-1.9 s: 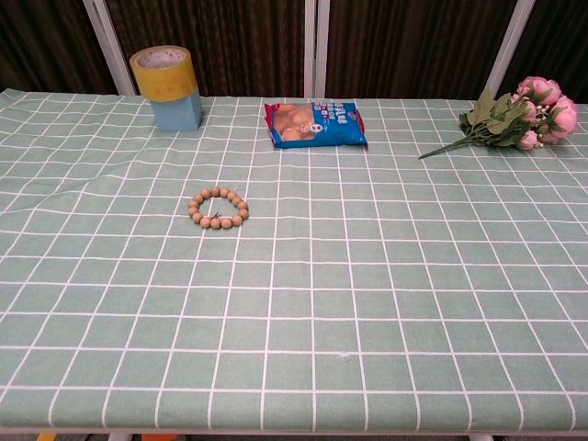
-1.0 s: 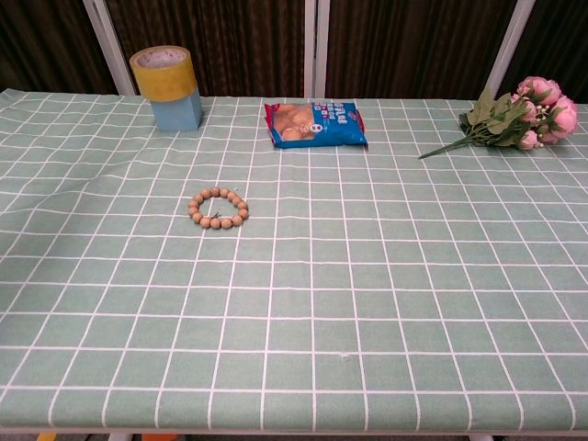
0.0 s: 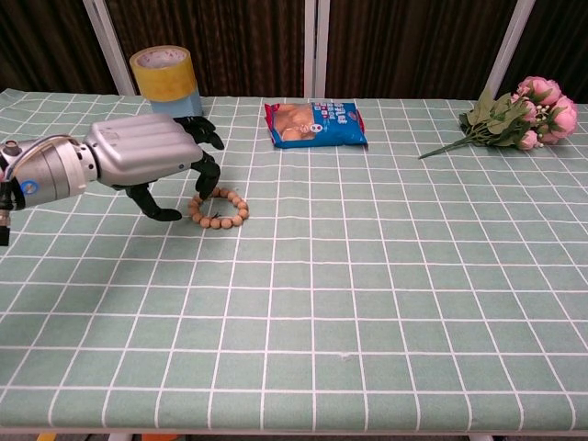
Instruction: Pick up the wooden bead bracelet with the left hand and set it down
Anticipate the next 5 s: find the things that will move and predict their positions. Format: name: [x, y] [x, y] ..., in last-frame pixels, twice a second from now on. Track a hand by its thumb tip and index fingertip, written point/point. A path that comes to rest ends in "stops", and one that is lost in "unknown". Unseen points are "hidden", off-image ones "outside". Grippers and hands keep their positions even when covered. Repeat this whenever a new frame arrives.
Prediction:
wooden bead bracelet: [218, 208] [218, 208] [215, 209] [207, 205] [198, 170] [186, 135] [168, 126] [132, 132] [155, 141] [171, 145] [165, 142]
left robot hand: [180, 217]/[202, 198] [188, 222]/[213, 204] [193, 226]/[209, 214] [195, 217]/[202, 206] [193, 165]/[194, 150] [169, 107]/[187, 114] [155, 84]/[166, 107] [132, 62]/[137, 108] [123, 63]/[156, 123] [150, 118]/[174, 130] [153, 128]/[167, 127]

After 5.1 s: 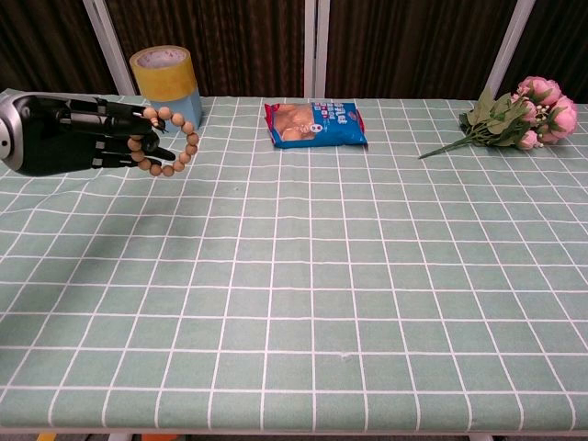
wooden bead bracelet: [164, 141] [154, 135] [146, 136] [143, 131] [147, 137] [142, 139] [140, 138] [142, 137] [151, 135] [152, 144] [152, 134]
left robot hand: [152, 127]/[164, 126] [147, 118]/[153, 118] [141, 108]/[148, 118] [134, 86]/[141, 112] [139, 90]/[145, 118] [143, 102]/[142, 122] [137, 95]/[138, 122] [132, 94]/[137, 121] [132, 98]/[143, 119] [124, 113]/[148, 121] [116, 94]/[150, 116]

